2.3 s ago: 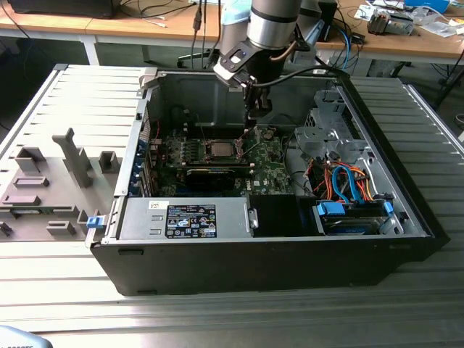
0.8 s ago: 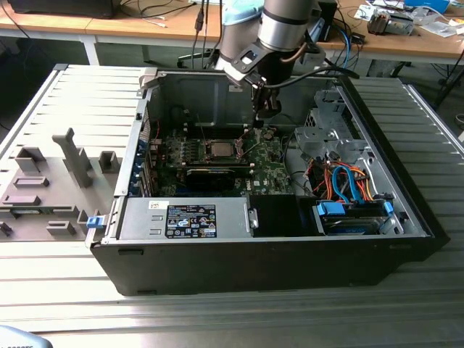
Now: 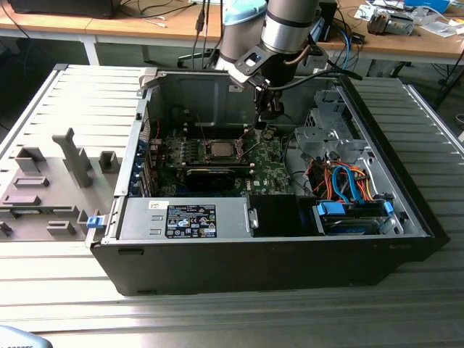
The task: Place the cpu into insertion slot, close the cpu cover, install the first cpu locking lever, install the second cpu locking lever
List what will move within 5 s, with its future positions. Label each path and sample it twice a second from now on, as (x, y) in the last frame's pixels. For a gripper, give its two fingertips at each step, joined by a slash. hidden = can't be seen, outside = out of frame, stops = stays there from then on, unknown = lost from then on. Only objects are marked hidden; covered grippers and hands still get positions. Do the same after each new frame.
gripper: (258, 130)/(258, 130) (260, 130)/(260, 130) (262, 131)/(262, 131) (265, 132)/(264, 132) (266, 133)/(266, 132) (267, 134)/(267, 134) (266, 137)/(266, 136) (265, 137)/(265, 137) (263, 137)/(263, 137) (261, 137)/(261, 137) (259, 137)/(259, 137)

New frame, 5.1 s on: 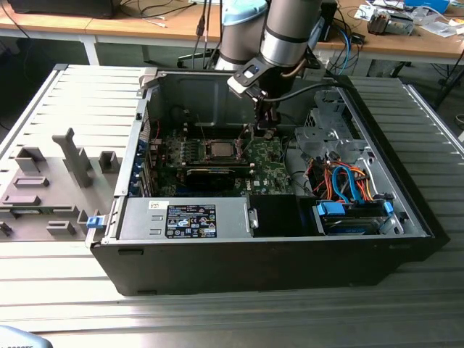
metal CPU socket cover: (244, 140) (243, 139) (241, 139) (238, 139) (236, 140) (234, 140) (231, 142) (228, 144) (224, 147) stops
gripper: (258, 137)/(258, 137) (256, 137)/(256, 137) (254, 137)/(254, 137) (251, 137)/(251, 137) (249, 137)/(249, 137) (248, 137)/(247, 137) (245, 137)/(245, 137) (243, 137)/(243, 137) (240, 137)/(240, 137) (237, 137)/(237, 137) (235, 137)/(235, 137)

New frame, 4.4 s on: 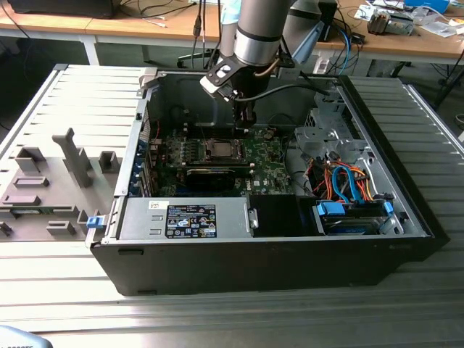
gripper: (237, 137)/(237, 137) (235, 137)/(235, 137) (234, 138)/(234, 137) (232, 138)/(232, 138) (231, 138)/(231, 138) (229, 138)/(229, 138) (228, 139)/(228, 138) (227, 139)/(227, 139) stops

